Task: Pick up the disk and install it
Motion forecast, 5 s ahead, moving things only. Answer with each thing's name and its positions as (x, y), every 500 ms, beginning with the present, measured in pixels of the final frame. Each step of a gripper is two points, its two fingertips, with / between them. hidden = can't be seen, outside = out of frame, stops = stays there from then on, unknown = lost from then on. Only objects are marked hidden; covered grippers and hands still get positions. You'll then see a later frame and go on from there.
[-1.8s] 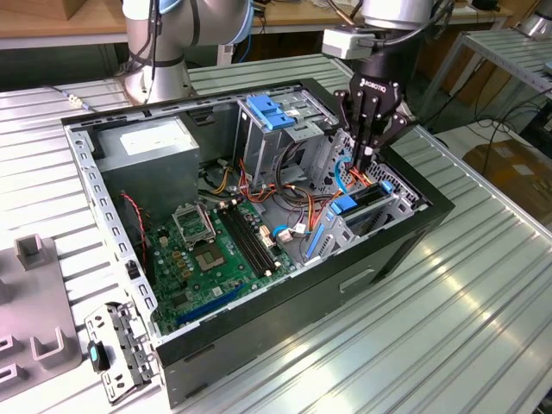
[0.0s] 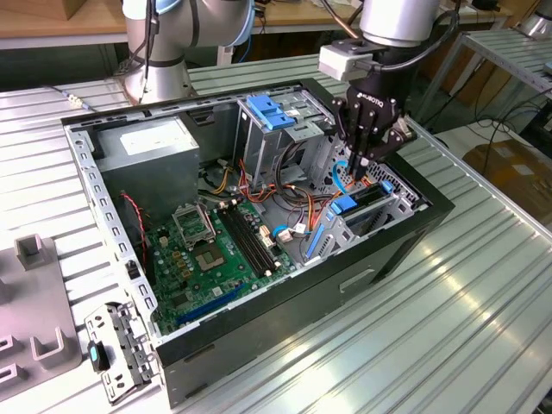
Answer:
gripper: (355, 172)/(358, 174) (356, 175)/(359, 177) (356, 176)/(359, 178) (356, 176)/(359, 178) (356, 176)/(359, 178) (355, 176)/(358, 178) (353, 174)/(356, 177) (356, 178)/(359, 181) (360, 182)/(363, 185) stops

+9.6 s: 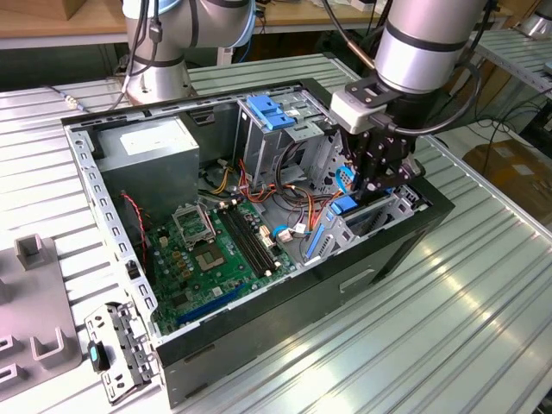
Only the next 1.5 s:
gripper: (361, 190)/(365, 193) (365, 179)/(371, 185) (367, 174)/(374, 181) (371, 177)/(371, 177)

